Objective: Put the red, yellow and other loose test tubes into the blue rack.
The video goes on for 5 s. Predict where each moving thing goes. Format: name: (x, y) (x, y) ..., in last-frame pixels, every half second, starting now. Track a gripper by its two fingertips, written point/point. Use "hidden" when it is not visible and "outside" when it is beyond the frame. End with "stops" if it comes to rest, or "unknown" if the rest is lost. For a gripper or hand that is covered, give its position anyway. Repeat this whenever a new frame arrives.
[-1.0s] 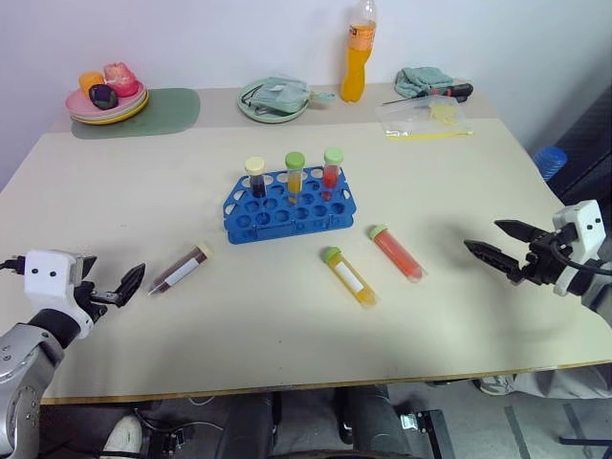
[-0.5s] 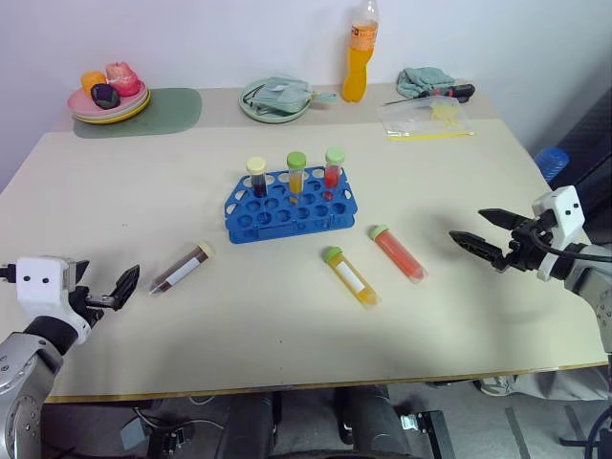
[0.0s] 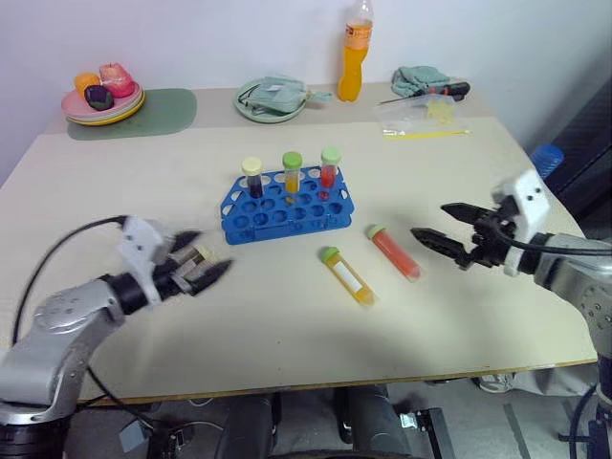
red test tube with light green cap: (397, 252) (397, 252) (397, 252) (374, 203) (337, 169) (337, 180) (337, 185) (339, 198) stops
yellow test tube with green cap: (350, 277) (350, 277) (350, 277) (350, 277) (350, 277) (350, 277) (350, 277) (350, 277) (350, 277) (350, 274) (338, 244)
left gripper: (203, 232)/(233, 260) (291, 276)/(308, 322) (287, 279)/(307, 326) (275, 271)/(297, 315) (265, 243)/(294, 275) (268, 233)/(296, 267) (266, 237)/(295, 271) (251, 244)/(279, 276) (255, 243)/(281, 275) stops
right gripper: (410, 229)/(440, 207) (379, 251)/(406, 232) (382, 251)/(400, 236) (361, 205)/(382, 192) (326, 161)/(348, 158) (326, 172)/(346, 168) (327, 178)/(347, 175) (338, 190)/(377, 170) (329, 258)/(356, 232) (334, 277)/(360, 252) (326, 245)/(346, 231)

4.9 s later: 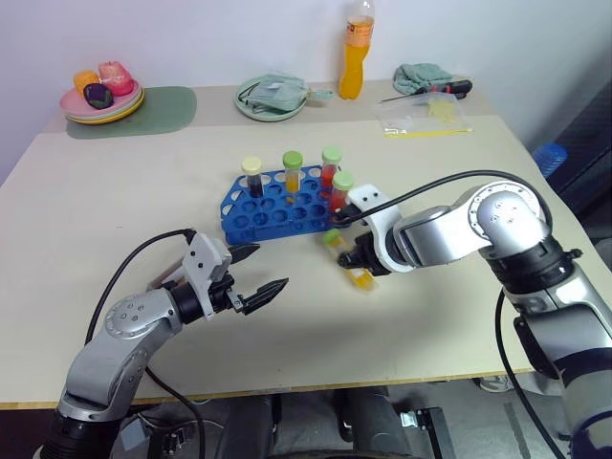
yellow test tube with green cap: (349, 260) (293, 182) (295, 188) (295, 192) (297, 196) (298, 200) (301, 203) (310, 203) stops
dark brown test tube with cream cap: (181, 269) (181, 269) (181, 269) (181, 269) (177, 266) (174, 264) (181, 240) (225, 157) (253, 181) (267, 191) (270, 195)
left gripper: (260, 246)/(289, 278) (237, 248)/(268, 275) (229, 246)/(262, 272) (235, 243)/(267, 270) (208, 246)/(234, 269) (181, 249)/(201, 267) (175, 231)/(192, 244) (216, 153)/(239, 159) (243, 175)/(264, 179) (257, 184)/(278, 187) (260, 188)/(282, 193)
right gripper: (338, 261)/(357, 246) (280, 180)/(302, 173) (284, 185)/(303, 178) (285, 189)/(303, 184) (282, 225)/(299, 201) (280, 261)/(294, 219) (282, 279)/(297, 229) (299, 265)/(322, 225) (305, 261)/(329, 223) stops

